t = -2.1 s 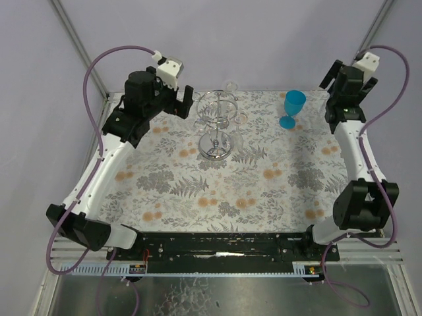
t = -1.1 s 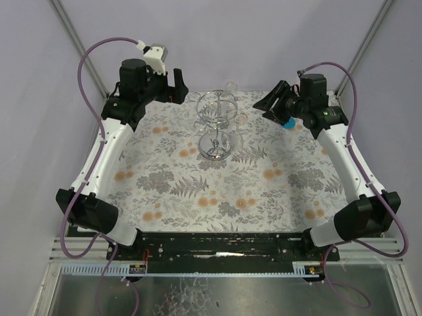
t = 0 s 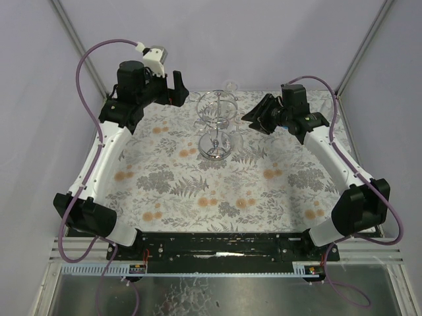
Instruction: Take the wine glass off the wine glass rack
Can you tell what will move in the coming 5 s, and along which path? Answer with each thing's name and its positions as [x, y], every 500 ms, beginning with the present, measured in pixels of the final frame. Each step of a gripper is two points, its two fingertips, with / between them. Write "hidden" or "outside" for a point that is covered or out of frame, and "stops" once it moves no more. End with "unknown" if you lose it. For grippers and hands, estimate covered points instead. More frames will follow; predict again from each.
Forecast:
clear champagne flute: [239, 135] [239, 135] [239, 135] [240, 135] [241, 135] [247, 135] [253, 135] [260, 138] [262, 141] stops
robot's left gripper: [164, 86]/[187, 91] [164, 87]/[187, 92] [164, 87]/[187, 92] [164, 88]/[188, 93] [165, 88]/[188, 93] [165, 89]/[188, 94] [172, 90]/[193, 96] [214, 108]/[231, 117] [231, 125]/[247, 128] [245, 131]/[258, 131] [255, 128]/[262, 127]
robot's right gripper: [243, 118]/[250, 125] [242, 118]/[247, 122] [244, 119]/[244, 119] [244, 120]/[244, 120] [245, 119]/[245, 119] [252, 119]/[252, 119] [261, 120]/[261, 120] [269, 125]/[269, 125] [271, 130]/[271, 130] stops

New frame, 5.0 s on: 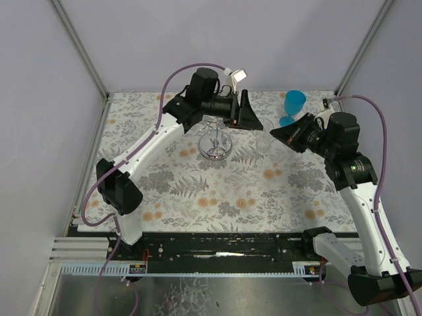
clear champagne flute: [263, 140] [261, 140] [260, 138] [264, 142] [269, 148] [275, 152] [277, 153] [277, 155] [278, 155] [279, 154] [290, 145]
robot's left gripper: [256, 128]/[263, 127] [261, 127]/[262, 127] [263, 130]/[263, 130] [271, 165]/[271, 166] [255, 186]/[255, 186] [253, 185]/[253, 185] [254, 185]/[253, 186] [249, 186]/[249, 186] [247, 186]/[246, 187] [246, 187]/[246, 187] [255, 171]/[241, 192]
robot's right gripper: [273, 131]/[273, 131] [273, 132]/[273, 132] [274, 127]/[284, 136] [290, 117]/[308, 131] [282, 128]/[302, 144] [274, 137]/[292, 152] [273, 134]/[289, 149] [275, 143]/[290, 156] [273, 144]/[288, 157] [273, 144]/[285, 154] [286, 135]/[298, 146]

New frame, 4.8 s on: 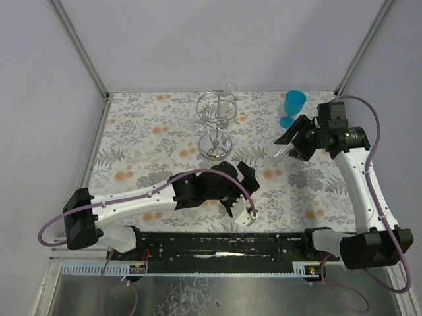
clear champagne flute: [280, 153] [304, 132] [327, 128] [330, 130] stops
robot's left gripper: [255, 174]/[240, 192] [263, 158]/[256, 185] [261, 133]/[266, 160] [260, 134]/[268, 161] [260, 136]/[267, 163] [259, 137]/[267, 163] [259, 137]/[267, 163] [248, 86]/[264, 111] [178, 64]/[198, 66] [163, 85]/[176, 75] [165, 90]/[177, 80]
robot's right gripper: [277, 142]/[288, 153] [310, 116]/[325, 125] [327, 132]/[343, 139] [331, 127]/[346, 133] [330, 130]/[344, 137] [326, 127]/[342, 135] [324, 124]/[347, 134] [339, 84]/[365, 96] [280, 54]/[294, 64] [245, 71]/[253, 80] [239, 84]/[245, 92]

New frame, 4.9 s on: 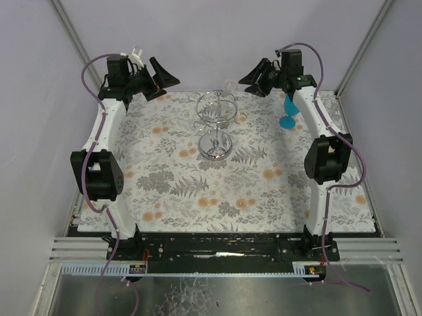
robot's right gripper: [239, 82]/[245, 90] [238, 86]/[243, 93] [238, 84]/[241, 88] [237, 84]/[240, 87] [237, 84]/[239, 87] [237, 84]/[237, 84] stops

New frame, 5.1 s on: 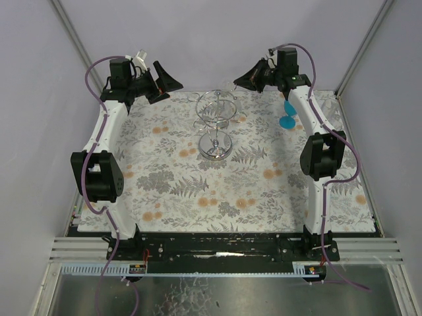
clear wine glass: [231, 103] [233, 102] [238, 99] [243, 96] [255, 94] [263, 101] [265, 107] [266, 113] [266, 115] [265, 116] [263, 118]
robot's left gripper: [169, 94]/[181, 85] [169, 94]/[181, 85] [169, 95]/[181, 86] [170, 94]/[182, 85] [192, 77]/[204, 73] [223, 90]/[235, 90] [234, 99]/[246, 97] [240, 101]/[251, 96] [250, 102]/[259, 96] [253, 103]/[261, 96] [259, 105]/[263, 100]
robot's right gripper: [235, 83]/[235, 83] [238, 81]/[238, 81] [242, 78]/[242, 78] [248, 75]/[248, 75] [260, 73]/[260, 73] [270, 81]/[270, 81] [273, 95]/[273, 95] [274, 94]/[274, 94] [274, 97]/[274, 97] [273, 99]/[273, 99] [271, 101]/[271, 101]

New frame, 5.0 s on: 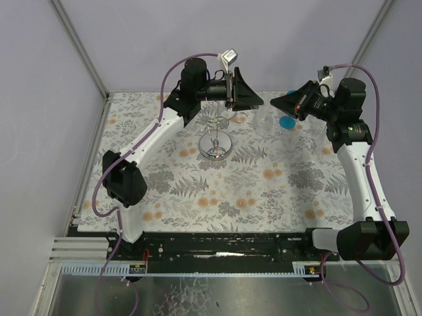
clear wine glass: [263, 118] [266, 113] [272, 116] [270, 126] [267, 142] [265, 145] [268, 144] [271, 149] [275, 149] stops
robot's left gripper: [259, 105]/[263, 100] [261, 104]/[261, 104] [265, 112]/[265, 112] [264, 130]/[264, 130] [260, 165]/[260, 165] [249, 173]/[249, 174] [248, 171]/[248, 171] [247, 174]/[247, 175] stops
robot's right gripper: [271, 101]/[271, 101] [272, 101]/[272, 101] [273, 96]/[279, 104] [290, 84]/[301, 99] [287, 103]/[299, 119] [283, 122]/[297, 137] [280, 129]/[294, 143] [278, 131]/[291, 145] [273, 134]/[286, 148] [271, 136]/[283, 148] [272, 141]/[283, 150]

